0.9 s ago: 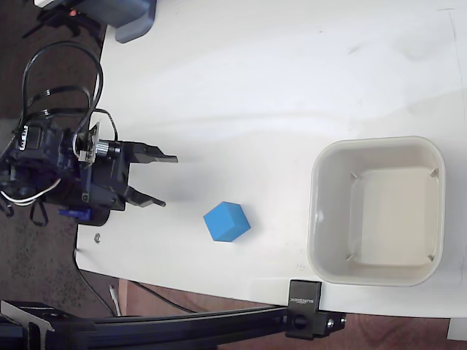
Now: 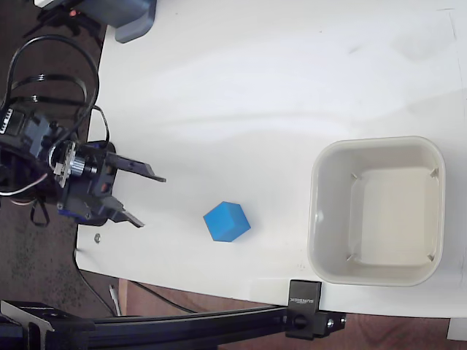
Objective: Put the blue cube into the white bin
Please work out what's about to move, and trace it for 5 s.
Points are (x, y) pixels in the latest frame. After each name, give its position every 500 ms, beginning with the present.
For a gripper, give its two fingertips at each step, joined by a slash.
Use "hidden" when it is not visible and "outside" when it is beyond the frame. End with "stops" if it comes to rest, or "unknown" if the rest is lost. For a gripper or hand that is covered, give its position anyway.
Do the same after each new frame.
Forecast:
blue cube: (227, 222) (227, 222) (227, 222) (227, 222) (227, 222) (227, 222) (227, 216) (239, 193) (316, 205) (394, 217) (406, 224)
black robot gripper: (166, 180)/(144, 225) (187, 189)/(160, 228) (209, 199)/(177, 230) (228, 207)/(192, 232) (236, 209)/(200, 234) (241, 214)/(207, 236) (240, 210)/(212, 229) (250, 181)/(221, 211) (309, 187)/(281, 232) (368, 193)/(341, 252) (230, 164)/(204, 219)

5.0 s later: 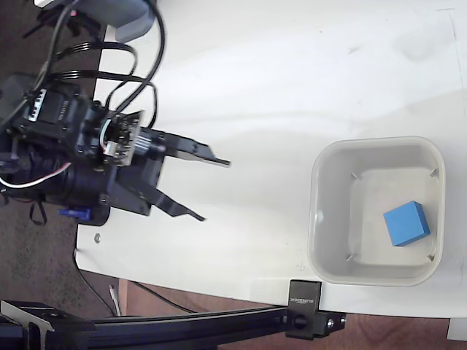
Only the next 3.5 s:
black robot gripper: (230, 164)/(204, 219) (177, 168)/(160, 213) (177, 167)/(163, 211) (178, 163)/(165, 207) stops

